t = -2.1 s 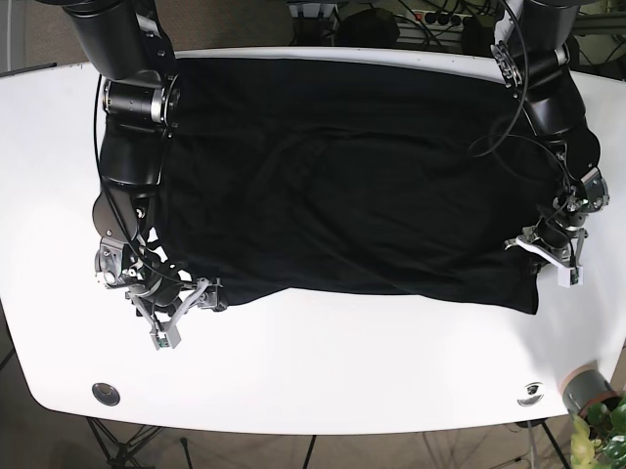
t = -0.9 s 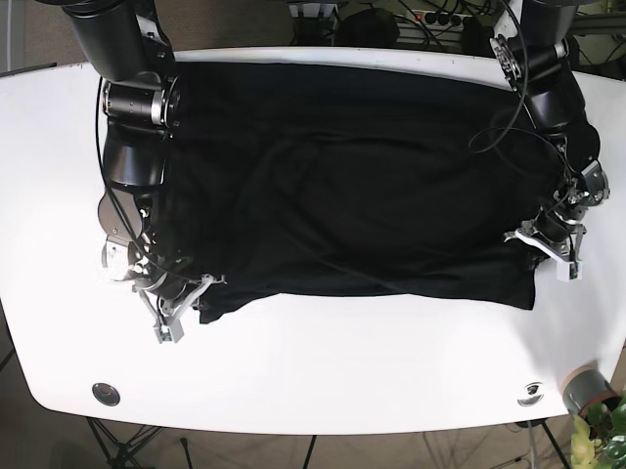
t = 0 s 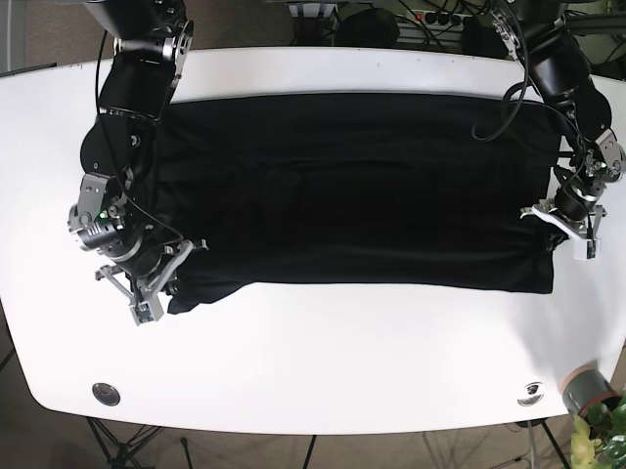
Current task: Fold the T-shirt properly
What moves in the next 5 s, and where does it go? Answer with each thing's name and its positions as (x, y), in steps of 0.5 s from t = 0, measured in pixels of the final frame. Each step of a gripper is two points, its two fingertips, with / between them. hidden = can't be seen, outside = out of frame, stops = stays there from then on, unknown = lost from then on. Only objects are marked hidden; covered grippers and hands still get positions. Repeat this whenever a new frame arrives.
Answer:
black T-shirt: (352, 192) (354, 169) (356, 149) (354, 136) (357, 131) (354, 131) (353, 130) (353, 130) (352, 130) (354, 130) (359, 134)
robot's left gripper: (545, 253)/(544, 253) (539, 216)/(538, 216) (547, 181)/(546, 181) (549, 173)/(548, 173) (559, 173)/(558, 173) (566, 151)/(546, 148) (595, 145)/(567, 143) (572, 183)/(544, 180) (546, 192)/(519, 188) (539, 188)/(538, 188) (568, 203)/(567, 202)
robot's right gripper: (178, 290)/(175, 290) (175, 242)/(173, 243) (188, 192)/(185, 192) (187, 161)/(182, 161) (186, 160)/(181, 161) (186, 166)/(181, 166) (186, 165)/(181, 166) (189, 164)/(185, 165) (190, 167)/(185, 168) stops

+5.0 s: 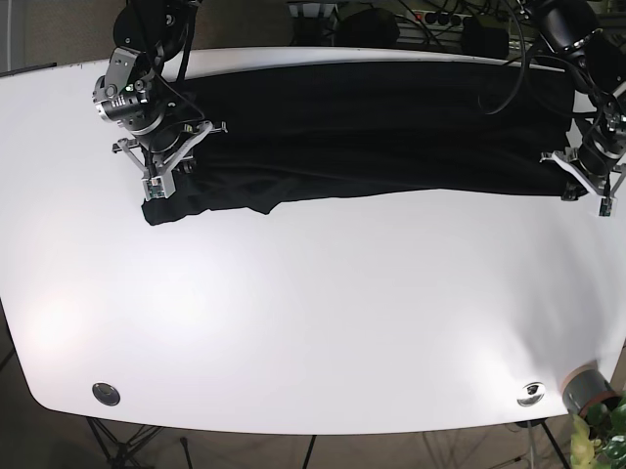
black T-shirt: (359, 134) (358, 133) (356, 132) (355, 132) (354, 132) (353, 132) (352, 132) (351, 131) (353, 121) stops
robot's left gripper: (568, 203)/(567, 202) (562, 170)/(561, 170) (574, 163)/(546, 157) (587, 179)/(560, 173) (560, 163)/(533, 156) (554, 149)/(528, 143) (557, 154)/(532, 147) (548, 153)/(523, 146) (552, 160)/(528, 153) stops
robot's right gripper: (192, 169)/(188, 170) (194, 164)/(190, 165) (196, 164)/(192, 164) (194, 149)/(188, 149) (186, 136)/(154, 134) (209, 157)/(176, 163) (208, 163)/(177, 165) (191, 157)/(187, 157) (179, 133)/(175, 133) (176, 121)/(143, 117) (209, 152)/(181, 156)

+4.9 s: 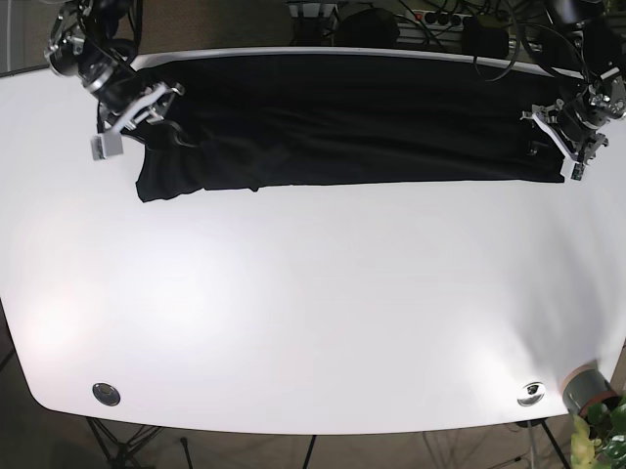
black T-shirt: (351, 121) (352, 121) (353, 120) (353, 117) (354, 117) (353, 117) (344, 127) (339, 171) (341, 184) (344, 188) (345, 188)
robot's left gripper: (553, 160)/(529, 153) (551, 160)/(527, 153) (553, 165)/(529, 158) (553, 165)/(529, 158) (565, 188)/(539, 179) (556, 168)/(530, 159) (521, 144)/(495, 138) (523, 178)/(499, 174) (528, 189)/(504, 185) (572, 208)/(539, 204) (583, 208)/(548, 208)
robot's right gripper: (197, 143)/(170, 147) (212, 167)/(180, 168) (201, 121)/(195, 121) (160, 112)/(156, 112) (191, 127)/(174, 128) (229, 118)/(212, 119) (219, 127)/(200, 127) (202, 194)/(184, 194) (180, 230)/(162, 230) (188, 227)/(168, 229) (196, 193)/(177, 194)

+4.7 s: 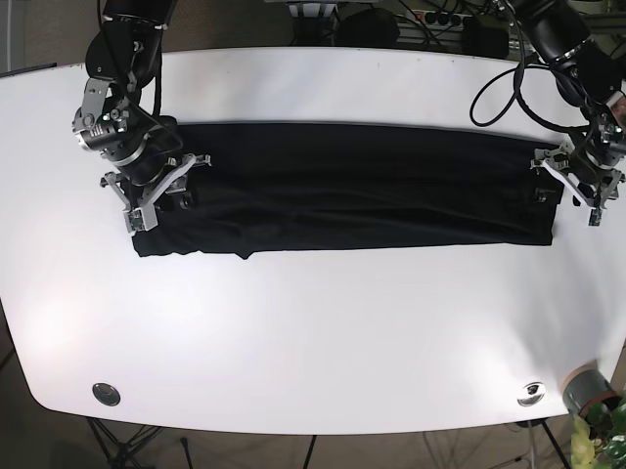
black T-shirt: (344, 188) (345, 189) (345, 190) (345, 190) (345, 190) (334, 191) (317, 191) (301, 191) stops
robot's left gripper: (574, 202)/(537, 198) (578, 204)/(545, 205) (567, 188)/(536, 192) (556, 198)/(526, 201) (540, 195)/(532, 196) (537, 203)/(531, 202) (437, 216)/(431, 212) (382, 217)/(376, 213) (364, 222)/(346, 209) (353, 260)/(321, 236) (403, 238)/(373, 218)
robot's right gripper: (193, 206)/(173, 208) (199, 186)/(181, 186) (200, 187)/(182, 187) (200, 188)/(183, 188) (201, 187)/(183, 187) (201, 188)/(184, 188) (206, 188)/(189, 188) (206, 188)/(188, 188) (206, 188)/(189, 188) (208, 190)/(190, 189) (198, 221)/(179, 219)

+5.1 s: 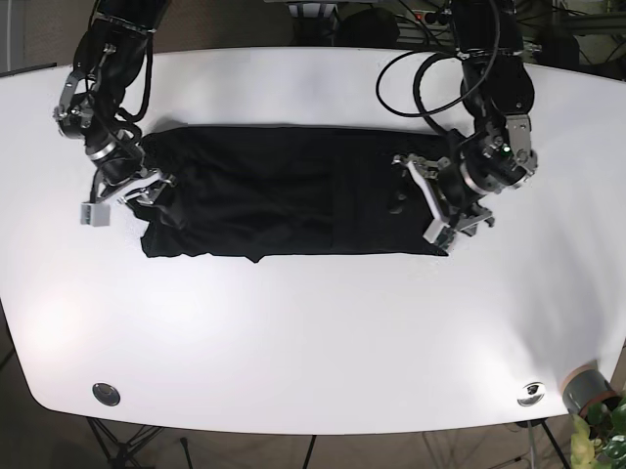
black T-shirt: (296, 191) (299, 190) (302, 191) (303, 191) (308, 191) (314, 193) (324, 195) (347, 193) (352, 194) (355, 194) (358, 194)
robot's left gripper: (421, 231)/(391, 212) (450, 202)/(444, 200) (448, 203)/(442, 201) (449, 204)/(443, 203) (450, 205)/(444, 203) (446, 203)/(440, 202) (426, 204)/(420, 201) (411, 203)/(406, 200) (411, 203)/(406, 200) (415, 210)/(410, 207) (510, 226)/(504, 225)
robot's right gripper: (182, 224)/(158, 218) (150, 211)/(126, 190) (187, 208)/(162, 189) (202, 208)/(180, 188) (227, 196)/(216, 190) (217, 203)/(214, 202) (275, 214)/(270, 216) (361, 215)/(356, 217) (376, 203)/(339, 223) (393, 187)/(351, 219) (409, 174)/(371, 210)

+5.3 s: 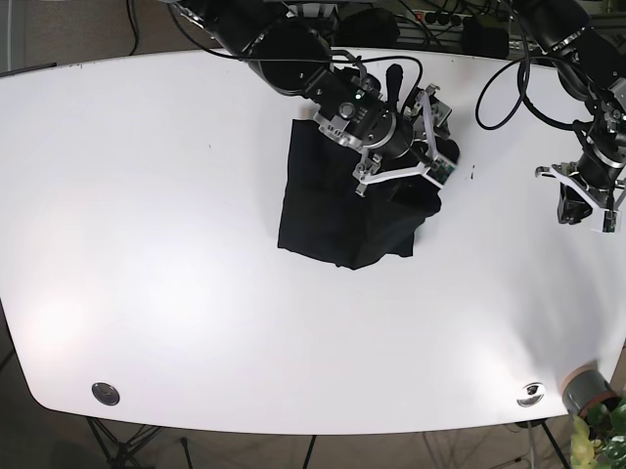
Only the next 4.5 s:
black T-shirt: (360, 194) (362, 194) (365, 194) (367, 194) (368, 195) (367, 195) (367, 196) (358, 209) (344, 227) (366, 233)
robot's left gripper: (569, 224)/(563, 223) (561, 230)/(555, 228) (541, 214)/(535, 212) (540, 195)/(534, 193) (490, 207)/(484, 204) (421, 194)/(415, 189) (423, 172)/(418, 168) (417, 201)/(412, 198) (394, 243)/(390, 240) (389, 287)/(385, 283)
robot's right gripper: (441, 141)/(409, 182) (437, 172)/(396, 209) (415, 174)/(379, 208) (445, 230)/(406, 260) (389, 260)/(345, 281) (297, 259)/(294, 259) (300, 248)/(298, 248) (282, 248)/(279, 248) (270, 225)/(267, 226) (305, 191)/(303, 192)

